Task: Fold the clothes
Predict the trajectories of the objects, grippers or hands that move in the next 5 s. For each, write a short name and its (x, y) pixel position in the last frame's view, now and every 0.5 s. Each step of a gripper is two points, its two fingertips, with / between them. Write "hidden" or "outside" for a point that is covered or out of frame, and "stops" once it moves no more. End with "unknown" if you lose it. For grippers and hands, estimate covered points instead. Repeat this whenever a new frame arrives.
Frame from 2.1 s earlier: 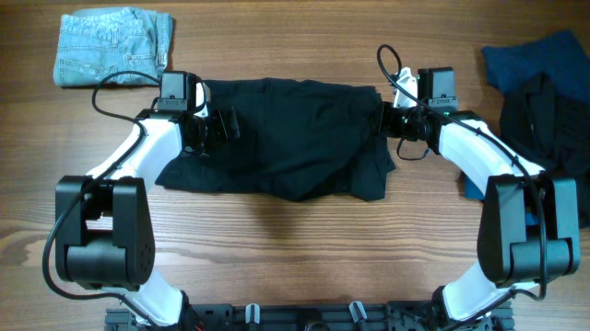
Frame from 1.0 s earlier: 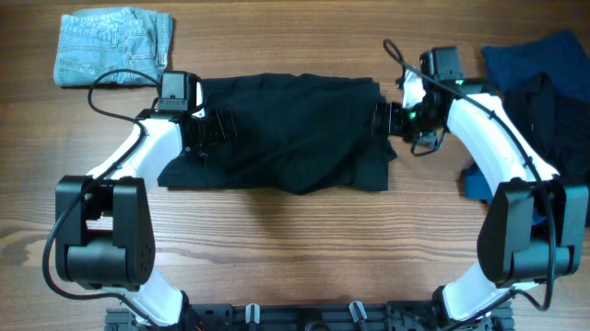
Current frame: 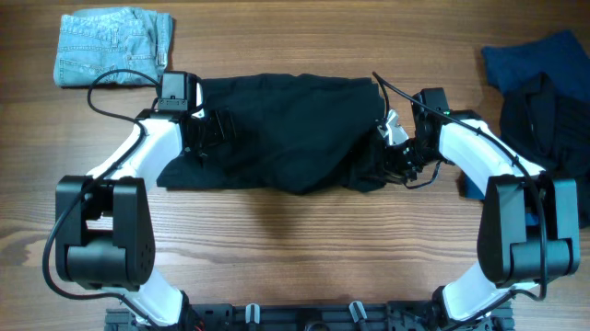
robot's left gripper: (193, 139)/(230, 128) (181, 138)/(216, 127) (162, 140)/(199, 124) (166, 140)/(202, 124) (167, 141)/(203, 125) (162, 140)/(191, 128) (155, 147)/(190, 131) (168, 103)/(195, 92) (258, 126)/(258, 126) (258, 143)/(258, 143) (225, 134)/(227, 133)
robot's right gripper: (359, 173)/(368, 176) (395, 164)/(395, 164) (406, 156)/(418, 163) (379, 168)/(396, 178) (367, 170)/(368, 170) (401, 148)/(401, 148) (414, 160)/(422, 165) (393, 111)/(410, 116) (321, 120)/(329, 121) (327, 144)/(335, 147) (360, 142)/(364, 144)

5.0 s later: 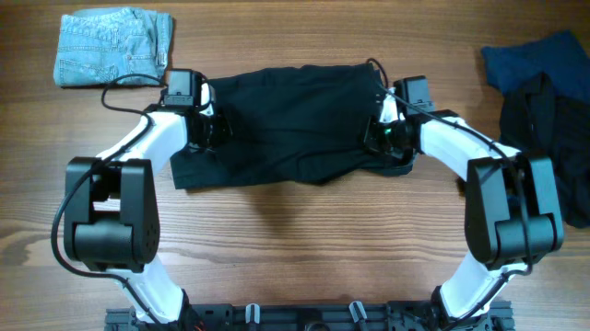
black shorts: (288, 127) (288, 127) (307, 133) (307, 133) (307, 133) (307, 133) (304, 132) (304, 132) (304, 132) (304, 132) (309, 132)
robot's left gripper: (225, 134)/(227, 133) (202, 134)/(204, 133) (181, 104)/(186, 101) (250, 113)/(251, 113) (263, 131)/(263, 131) (253, 125)/(253, 125) (220, 118)/(231, 115) (176, 125)/(220, 113) (173, 143)/(211, 127) (185, 151)/(221, 137) (198, 141)/(220, 132)
robot's right gripper: (360, 142)/(364, 144) (382, 149)/(383, 149) (404, 114)/(417, 120) (336, 104)/(345, 106) (318, 113)/(326, 115) (330, 117)/(339, 120) (396, 122)/(404, 126) (405, 110)/(440, 117) (399, 110)/(441, 117) (392, 125)/(433, 131) (392, 125)/(432, 130)

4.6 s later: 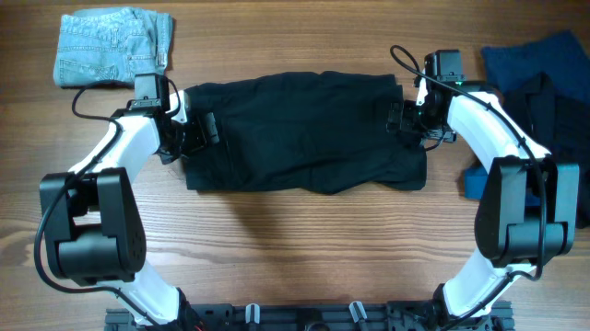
black shorts: (304, 132) (310, 132) (308, 129) (295, 122) (285, 120) (278, 121) (280, 124) (315, 131) (298, 131) (287, 133) (277, 135)
robot's left gripper: (186, 149)/(221, 136) (207, 141)/(218, 137) (215, 137)/(215, 137) (195, 134)/(195, 134) (194, 134)/(195, 134) (168, 134)/(201, 119) (167, 150)/(201, 133) (178, 139)/(209, 122) stops
robot's right gripper: (392, 125)/(433, 131) (389, 124)/(429, 128) (387, 124)/(427, 126) (383, 123)/(421, 125) (368, 122)/(402, 122) (374, 131)/(375, 131) (386, 146)/(386, 146) (425, 139)/(425, 139) (377, 135)/(377, 135) (300, 126)/(301, 126) (281, 150)/(298, 150)

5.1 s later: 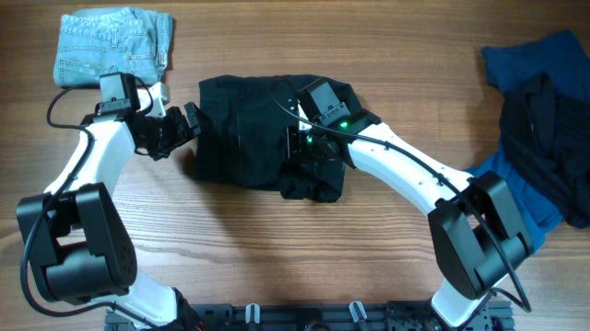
robot's right gripper: (277, 149)/(296, 150) (288, 133)/(325, 134) (360, 121)/(397, 137) (351, 131)/(382, 146) (343, 123)/(349, 126) (302, 92)/(302, 92) (263, 116)/(280, 130) (282, 136)/(313, 142) (302, 146)/(339, 144) (275, 158)/(311, 154) (222, 177)/(251, 166)

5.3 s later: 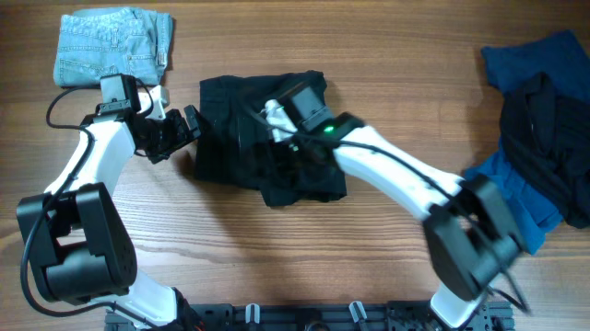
black shorts: (269, 137) (269, 137) (269, 137) (265, 137) (261, 139) stops
robot's right gripper: (246, 168)/(281, 161) (297, 136)/(336, 130) (292, 138)/(330, 131) (288, 153)/(322, 146) (285, 148)/(316, 144) (287, 149)/(320, 145) (282, 150)/(315, 144) (291, 148)/(298, 147) (264, 133)/(264, 133) (239, 140)/(258, 142) (274, 131)/(293, 133)

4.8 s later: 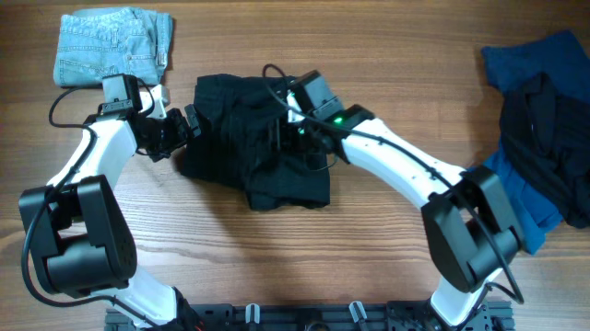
black shorts: (259, 141) (259, 141) (262, 140) (266, 140) (278, 140) (298, 139) (319, 138) stops
robot's left gripper: (178, 143)/(209, 125) (177, 144)/(208, 126) (177, 144)/(208, 126) (176, 144)/(208, 127) (175, 145)/(207, 127) (175, 145)/(207, 128) (202, 154)/(229, 136) (239, 158)/(267, 143) (246, 160)/(274, 141) (253, 151)/(278, 131) (263, 150)/(264, 149)
robot's right gripper: (262, 141)/(282, 143) (255, 149)/(272, 149) (272, 154)/(290, 156) (278, 150)/(299, 153) (306, 147)/(327, 152) (339, 141)/(360, 145) (328, 138)/(350, 141) (342, 127)/(371, 130) (344, 132)/(374, 135) (343, 132)/(375, 135) (337, 131)/(380, 134)

